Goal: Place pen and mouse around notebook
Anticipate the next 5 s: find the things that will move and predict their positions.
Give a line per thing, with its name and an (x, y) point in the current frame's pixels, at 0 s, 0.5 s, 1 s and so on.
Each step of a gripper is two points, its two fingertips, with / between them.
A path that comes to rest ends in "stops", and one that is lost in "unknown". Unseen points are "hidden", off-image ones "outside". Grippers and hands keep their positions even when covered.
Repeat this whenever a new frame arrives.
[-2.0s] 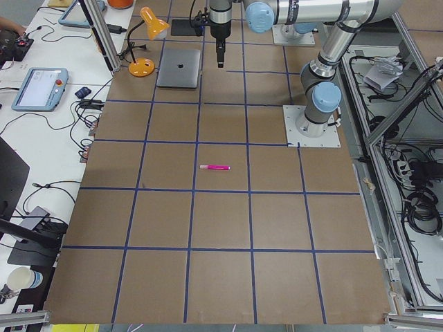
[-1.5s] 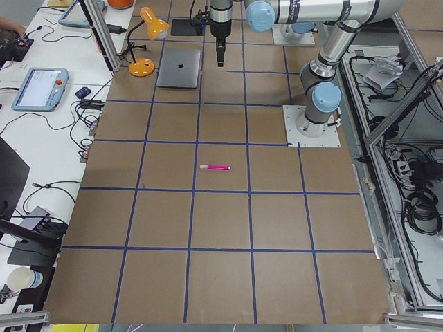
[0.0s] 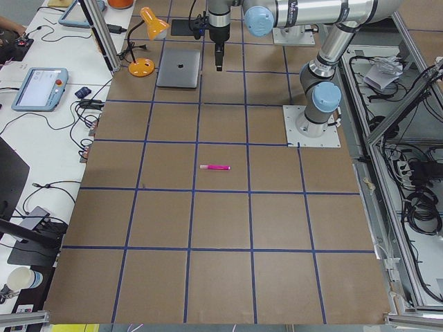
white computer mouse: hidden hidden (223, 8) (220, 5) (216, 2) (206, 10) (196, 19) (188, 26) stops
robot's left gripper: (219, 71)/(220, 57) (220, 89)/(218, 74) (223, 116)/(218, 100) (218, 148)/(216, 131) (214, 165)/(215, 148) (214, 177)/(215, 159) (214, 177)/(215, 162) (215, 175)/(215, 163) (215, 175)/(215, 164) (215, 172)/(215, 167) (210, 170)/(210, 167)
robot's right gripper: outside (225, 9)/(225, 3) (224, 11)/(224, 5) (224, 10)/(224, 6) (218, 6)/(218, 1) (200, 15)/(201, 10) (190, 27)/(191, 22) (188, 30)/(190, 25) (189, 21)/(191, 13) (195, 1)/outside outside

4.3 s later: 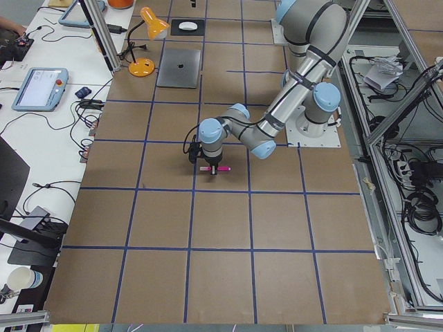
pink pen: (215, 169) (212, 168) (205, 153) (196, 131) (197, 113) (198, 94) (203, 81) (209, 72) (214, 69) stops
robot's left gripper: (215, 173)/(215, 167) (213, 171)/(213, 168) (201, 159)/(201, 156) (196, 135)/(196, 132) (195, 115)/(194, 113) (197, 96)/(195, 94) (205, 82)/(202, 81) (213, 74)/(210, 73) (216, 71)/(213, 70) (217, 70)/(214, 69) (219, 68)/(213, 67)
robot's right gripper: (193, 8)/outside outside outside outside outside stops

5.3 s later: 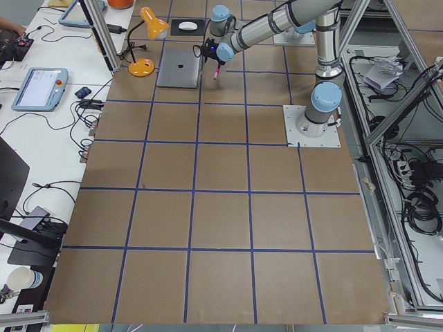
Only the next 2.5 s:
robot's left gripper: (217, 69)/(206, 64) (208, 78)/(196, 69) (199, 82)/(189, 69) (199, 79)/(194, 64) (207, 73)/(206, 58) (217, 65)/(216, 51)

